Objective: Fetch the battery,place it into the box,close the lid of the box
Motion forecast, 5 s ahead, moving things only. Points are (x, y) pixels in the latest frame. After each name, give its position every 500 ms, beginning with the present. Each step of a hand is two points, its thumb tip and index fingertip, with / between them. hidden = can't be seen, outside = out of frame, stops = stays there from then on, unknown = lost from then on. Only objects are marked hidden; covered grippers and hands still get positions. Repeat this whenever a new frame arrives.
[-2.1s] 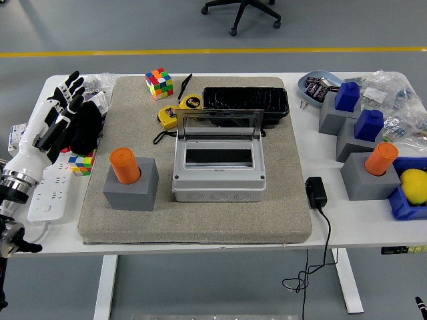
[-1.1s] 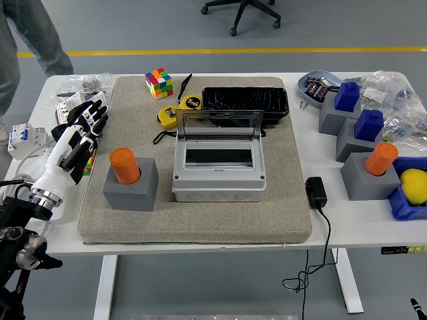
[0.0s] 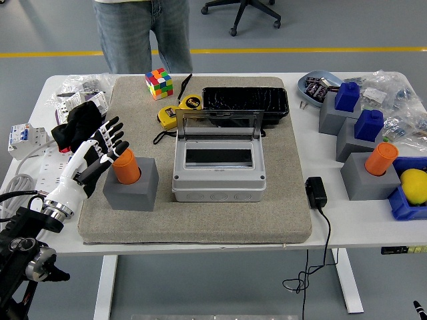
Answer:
orange cylindrical battery: (125, 167) (125, 167) (125, 167) (125, 167) (125, 167) (125, 167) (125, 167) (122, 170) (117, 174) (113, 173) (107, 165)
gray block with round hole: (131, 184) (131, 184) (131, 184) (131, 184) (131, 184) (131, 184) (131, 184) (131, 187) (125, 195) (119, 197) (117, 196)
left robot hand: (127, 143)/(117, 118) (137, 151)/(119, 118) (141, 156)/(118, 119) (149, 163)/(128, 121) (150, 166)/(133, 125) (151, 167)/(136, 130) (151, 167)/(139, 140) (153, 167)/(142, 160) (151, 167)/(132, 165) (149, 164)/(129, 163) (144, 153)/(123, 154)
human hand on the right: outside (268, 22)/(269, 29) (259, 33)/(260, 38) (257, 38)/(258, 43) (254, 35)/(255, 40) (251, 36)/(252, 40) (252, 35)/(253, 41) (252, 35)/(252, 40) (248, 35)/(249, 40) (248, 35)/(249, 40) (260, 49)/(262, 54)

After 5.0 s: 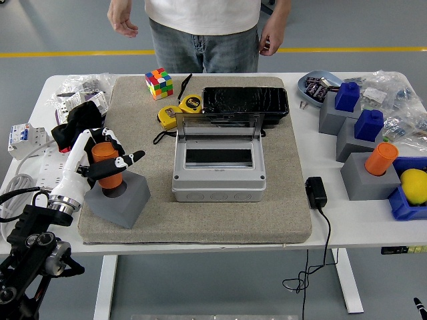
orange cylindrical battery: (107, 165) (107, 131) (134, 115) (160, 120) (174, 135) (178, 146) (192, 154) (206, 155) (209, 151) (212, 153) (213, 150)
left robot hand: (144, 153)/(123, 154) (150, 127)/(127, 123) (178, 122)/(155, 111) (196, 132)/(179, 121) (214, 153)/(194, 141) (223, 159)/(200, 151) (240, 160)/(216, 153) (254, 161)/(230, 153) (256, 156)/(231, 149) (259, 161)/(235, 152) (260, 160)/(236, 150)
right robot hand: (416, 299)/(426, 293) (418, 297)/(426, 291) (419, 293)/(426, 288) (421, 291)/(426, 286) (423, 289)/(426, 284) (426, 288)/(426, 282) outside outside outside outside outside
human hand on the left: (137, 28)/(136, 34) (159, 20)/(157, 27) (169, 17)/(167, 21) (169, 25)/(169, 30) (166, 26)/(167, 31) (164, 29)/(166, 33) (163, 30)/(165, 35) stops
human hand on the right: (260, 49)/(262, 54) (228, 60)/(226, 68) (217, 108)/(214, 120) (213, 117)/(211, 131) stops

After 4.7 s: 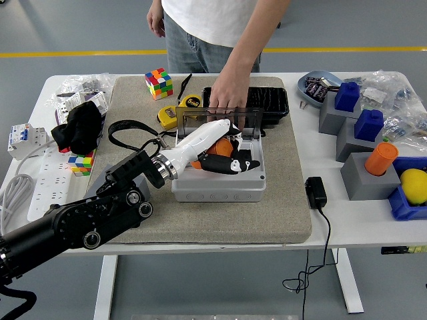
tinted transparent box lid: (219, 123) (219, 123) (219, 123) (219, 123) (219, 123) (219, 123) (219, 123) (219, 123) (219, 123) (219, 125) (220, 132)
left robot hand: (260, 163)/(236, 153) (261, 158)/(236, 148) (261, 163)/(238, 151) (262, 166)/(248, 149) (265, 166)/(259, 148) (264, 126)/(266, 118) (216, 4)/(237, 2) (214, 39)/(213, 25) (225, 119)/(211, 84) (225, 131)/(207, 108) (233, 138)/(212, 117)

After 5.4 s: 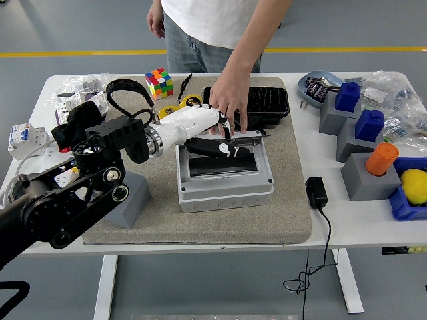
tinted transparent box lid: (222, 142) (224, 146) (225, 159) (224, 162) stops
left robot hand: (249, 152)/(228, 137) (254, 159)/(236, 145) (255, 174)/(240, 156) (254, 171)/(240, 153) (196, 87)/(187, 67) (144, 25)/(141, 3) outside outside outside outside outside
right robot hand: outside outside outside outside (425, 290)/(426, 285) (422, 291)/(426, 285) (418, 292)/(426, 287) (416, 293)/(426, 287) (410, 289)/(426, 284) stops
human hand on the left: (161, 32)/(164, 37) (160, 29)/(164, 34) (159, 31)/(163, 36) (151, 24)/(153, 29) outside outside outside outside outside outside outside
human hand on the right: (213, 119)/(211, 134) (211, 122)/(211, 141) (210, 120)/(208, 132) (209, 120)/(208, 132) (130, 78)/(128, 88) (57, 43)/(48, 46) outside outside outside outside outside

